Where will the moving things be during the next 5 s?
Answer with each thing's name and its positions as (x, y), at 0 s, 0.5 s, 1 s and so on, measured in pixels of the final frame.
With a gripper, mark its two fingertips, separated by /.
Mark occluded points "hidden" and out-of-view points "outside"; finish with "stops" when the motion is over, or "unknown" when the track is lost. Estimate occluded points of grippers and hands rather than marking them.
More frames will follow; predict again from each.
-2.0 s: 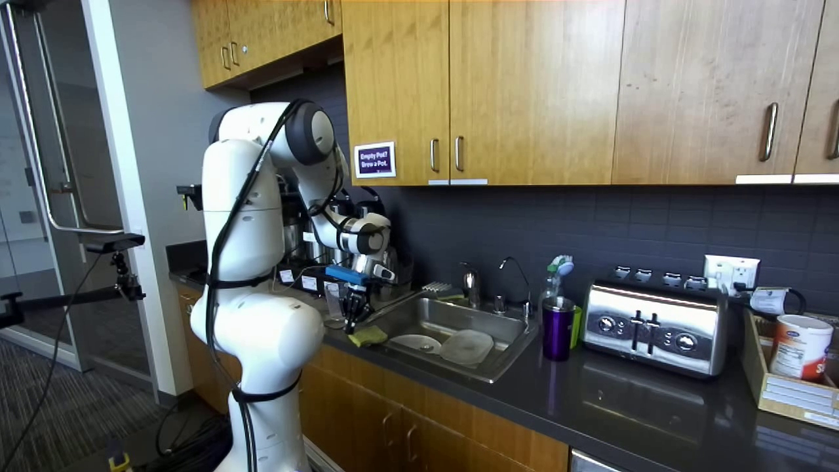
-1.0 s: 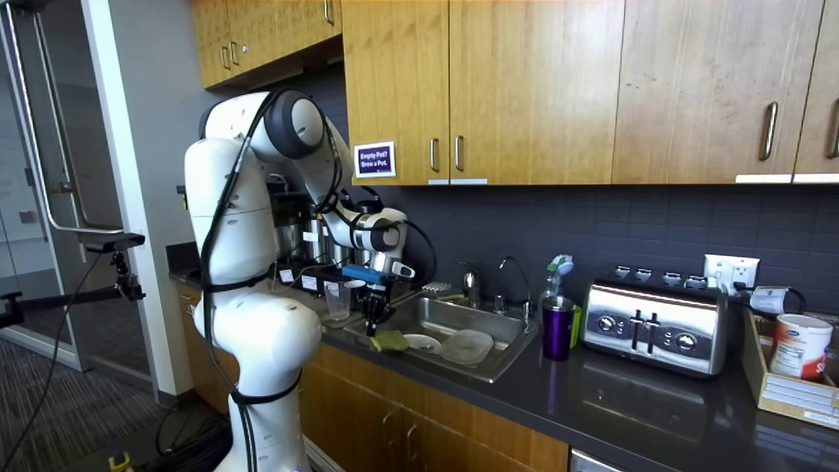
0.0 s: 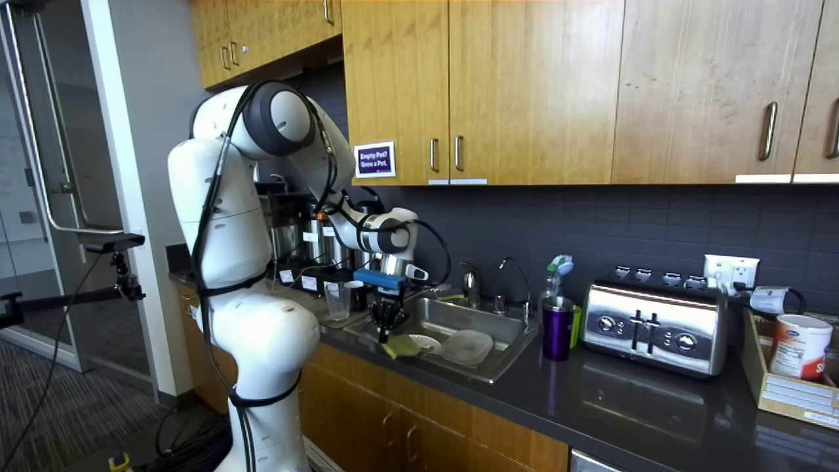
yellow-green sponge: (401, 346) (414, 353) (432, 359) (446, 365) (448, 365) (428, 356) (408, 345) (390, 336) (380, 332) (374, 331) (368, 326)
gripper: (384, 343)/(383, 343) (398, 351)/(397, 351) (416, 360)/(415, 360) (429, 365)/(428, 365) (432, 365)/(431, 365) (413, 357)/(412, 357) (389, 352)/(388, 352) (376, 343)/(376, 343) (365, 337)/(364, 337) (362, 331)/(361, 331) (354, 327)/(353, 327)

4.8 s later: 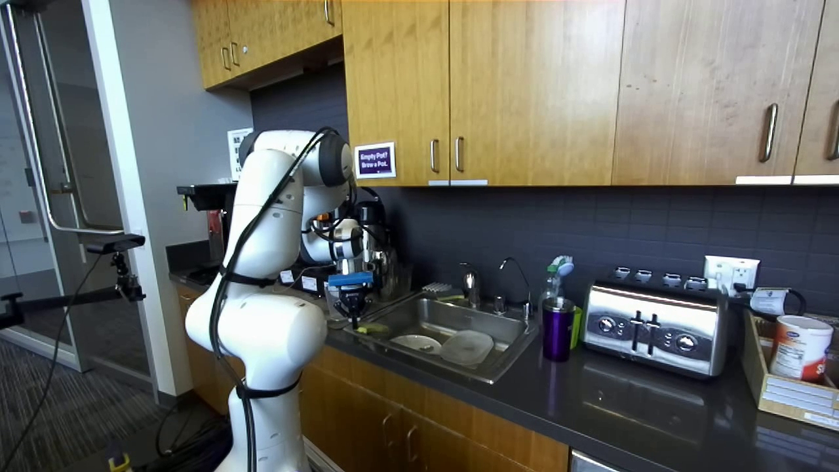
yellow-green sponge: (371, 329) (361, 323) stops
gripper: (357, 328)/(356, 328) (348, 326)/(348, 326) (339, 325)/(338, 325) (336, 324)/(335, 324) (339, 324)/(327, 323) (345, 317)/(321, 314) (348, 308)/(323, 304) (363, 302)/(338, 301) (378, 295)/(352, 295) (380, 293)/(354, 293) (384, 293)/(359, 293)

